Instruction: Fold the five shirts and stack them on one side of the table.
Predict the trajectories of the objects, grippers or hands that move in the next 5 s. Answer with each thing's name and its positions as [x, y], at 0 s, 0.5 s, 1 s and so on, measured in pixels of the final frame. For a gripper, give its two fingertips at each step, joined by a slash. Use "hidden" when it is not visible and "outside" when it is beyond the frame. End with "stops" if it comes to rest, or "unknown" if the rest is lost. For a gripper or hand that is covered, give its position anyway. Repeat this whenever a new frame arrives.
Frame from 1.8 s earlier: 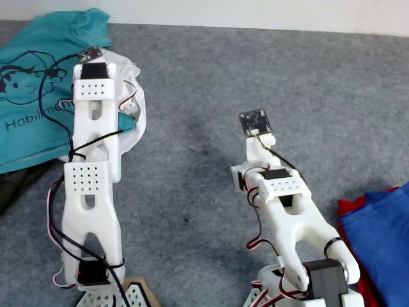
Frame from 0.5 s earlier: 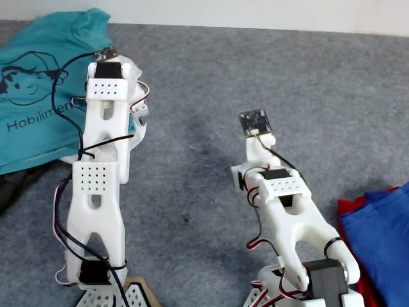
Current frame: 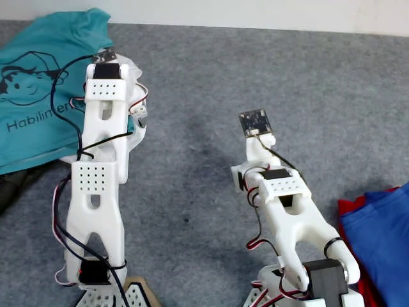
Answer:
teal printed T-shirt: [54, 96] [54, 96] [54, 96] [54, 96] [54, 96] [54, 96] [54, 96] [55, 96] [67, 101] [97, 127] [112, 154]
left gripper: [119, 129]/[132, 125] [112, 129]/[128, 129] [112, 129]/[127, 129] [106, 124]/[119, 118] [103, 121]/[127, 114] [103, 121]/[126, 115] [105, 124]/[117, 120] [110, 119]/[115, 118] [133, 99]/[137, 98] [131, 86]/[138, 87] [105, 91]/[113, 92]
right gripper: [243, 175]/[249, 174] [243, 175]/[249, 174] [243, 175]/[249, 174] [242, 176]/[248, 174] [242, 176]/[247, 175] [242, 176]/[247, 175] [242, 176]/[247, 175] [242, 176]/[247, 175] [242, 176]/[247, 175] [242, 176]/[247, 175] [227, 181]/[235, 177]

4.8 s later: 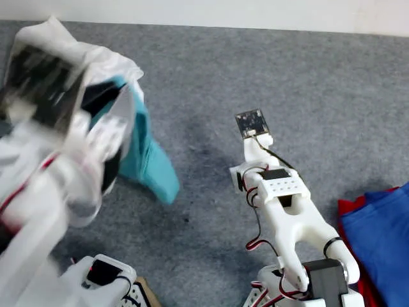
teal printed T-shirt: [115, 147] [109, 165] [102, 184] [101, 182] [100, 180] [101, 180] [102, 179] [115, 169] [151, 146] [149, 142] [160, 144]
left gripper: [117, 83]/[126, 84] [87, 103]/[95, 104] [58, 123]/[64, 123] [55, 126]/[62, 126] [54, 130]/[60, 129] [56, 131]/[62, 130] [57, 131]/[63, 130] [57, 119]/[64, 117] [62, 94]/[70, 91] [33, 85]/[40, 82] [0, 81]/[2, 79]
right gripper: [242, 176]/[247, 175] [205, 188]/[216, 181] [169, 200]/[184, 187] [161, 221]/[177, 204] [156, 236]/[172, 216] [166, 221]/[175, 210] [177, 204]/[182, 198] [203, 170]/[209, 164] [265, 128]/[273, 124] [314, 113]/[325, 109] [350, 132]/[364, 124]

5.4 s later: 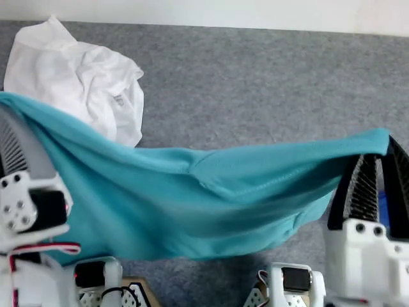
teal printed T-shirt: [166, 192] [189, 150] [183, 153] [181, 152] [181, 161] [182, 171] [182, 176] [182, 178] [182, 180] stops
left gripper: [0, 104]/[0, 101] [46, 67]/[54, 65] [79, 70]/[86, 68] [93, 71]/[98, 70] [91, 103]/[96, 102] [86, 138]/[91, 137] [81, 159]/[87, 157] [78, 173]/[84, 171] [80, 184]/[86, 183] [80, 185]/[92, 183] [83, 186]/[121, 183]
right gripper: [373, 147]/[389, 138] [320, 91]/[331, 86] [269, 86]/[276, 83] [259, 85]/[265, 83] [257, 110]/[264, 108] [262, 146]/[268, 144] [265, 180]/[271, 178] [263, 209]/[269, 206] [261, 217]/[266, 214] [258, 224]/[266, 220] [257, 224]/[274, 214]

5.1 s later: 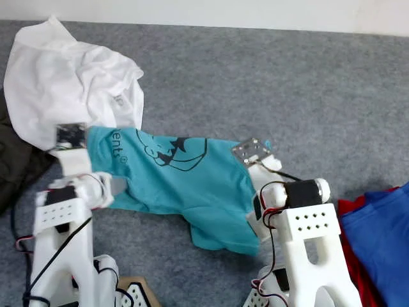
left gripper: [83, 187]/[127, 183] [64, 179]/[104, 169] [68, 170]/[108, 159] [73, 161]/[112, 148] [82, 169]/[122, 157] [89, 186]/[132, 176] [80, 185]/[109, 179] [85, 173]/[93, 171] [96, 199]/[102, 197] [97, 202]/[102, 201] [95, 198]/[100, 197]
right gripper: [257, 224]/[275, 213] [252, 192]/[270, 180] [255, 179]/[274, 170] [258, 165]/[277, 160] [263, 158]/[279, 155] [268, 157]/[278, 155] [268, 161]/[274, 160] [268, 161]/[274, 160] [268, 161]/[274, 159] [268, 158]/[277, 156] [267, 156]/[279, 154]

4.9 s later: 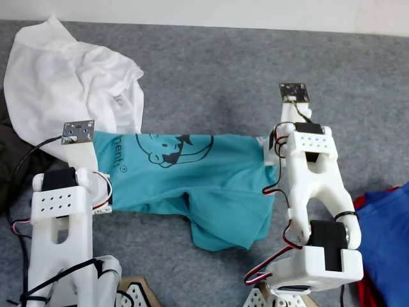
left gripper: [95, 199]/[100, 198] [95, 194]/[100, 194] [98, 187]/[104, 185] stops
right gripper: [268, 155]/[280, 153] [259, 163]/[276, 157] [211, 212]/[228, 200] [201, 226]/[218, 211] [200, 233]/[214, 220] [205, 235]/[214, 226] [212, 232]/[220, 223] [218, 241]/[230, 229] [225, 247]/[237, 234] [230, 247]/[240, 236] [236, 246]/[242, 239]

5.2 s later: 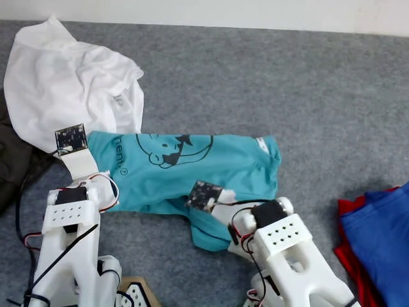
right gripper: [238, 246]/[243, 240] [241, 232]/[246, 227] [245, 212]/[250, 207] [253, 179]/[258, 175] [254, 161]/[259, 157] [252, 165]/[257, 161] [248, 199]/[253, 194] [248, 210]/[253, 205] [242, 211]/[247, 206] [243, 192]/[248, 187] [245, 178]/[250, 173]

